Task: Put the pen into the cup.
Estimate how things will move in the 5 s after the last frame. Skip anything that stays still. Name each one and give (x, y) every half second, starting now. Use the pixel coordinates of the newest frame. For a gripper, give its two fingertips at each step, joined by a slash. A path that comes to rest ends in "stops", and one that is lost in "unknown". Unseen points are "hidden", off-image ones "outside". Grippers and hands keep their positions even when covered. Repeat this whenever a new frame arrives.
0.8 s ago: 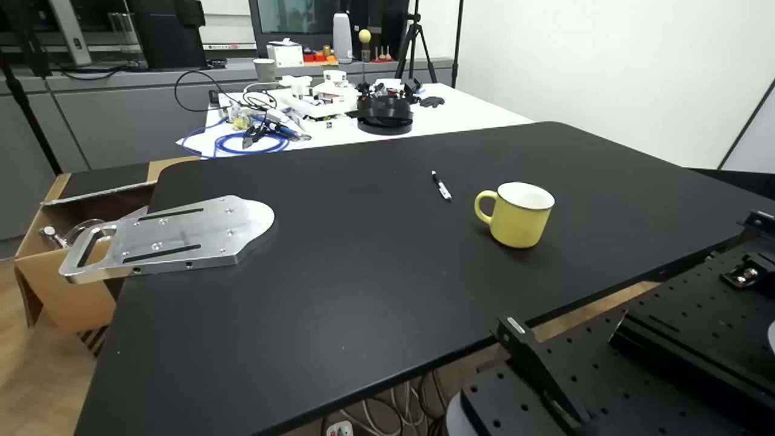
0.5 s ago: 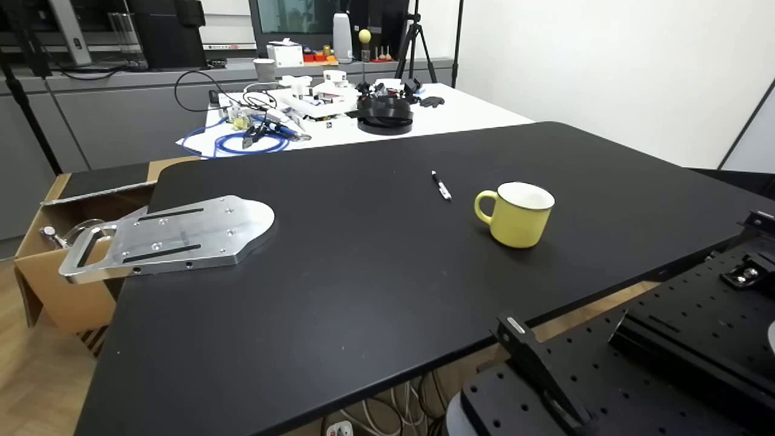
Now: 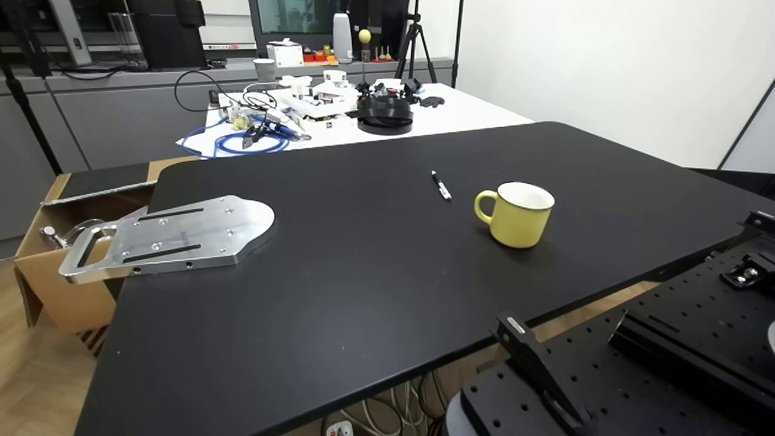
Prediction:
gripper: outside outside outside (497, 39)/(455, 32) (475, 99)/(434, 96) (468, 140)/(429, 139) (470, 160)/(431, 161) (469, 159)/(431, 160) (466, 165)/(428, 164) (462, 177)/(425, 176) (457, 185)/(428, 184)

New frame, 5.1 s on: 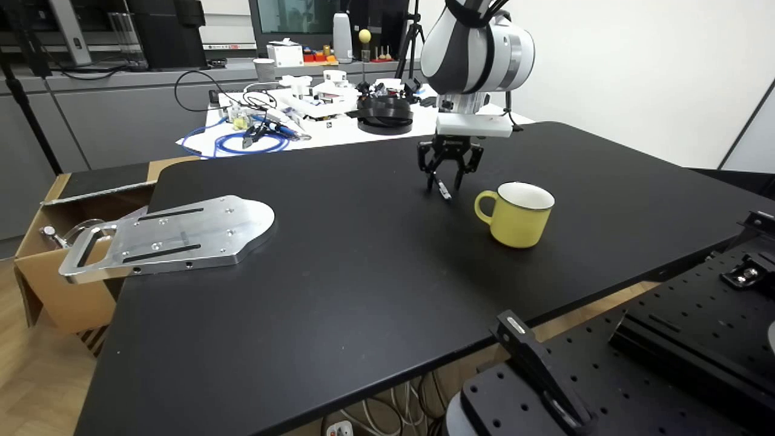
black and white pen: (442, 187) (456, 176) (469, 165) (483, 154) (499, 132) (511, 126) (518, 133) (524, 143) (529, 157) (527, 176) (528, 191)
gripper: (455, 187)/(430, 186) (448, 186)/(442, 186) (464, 183)/(459, 183) (486, 167)/(481, 168) (505, 142)/(499, 142) (518, 128)/(512, 128) (522, 135)/(515, 135) (530, 142)/(523, 142) (535, 159)/(528, 158) (533, 185)/(526, 184) (537, 180)/(508, 179)

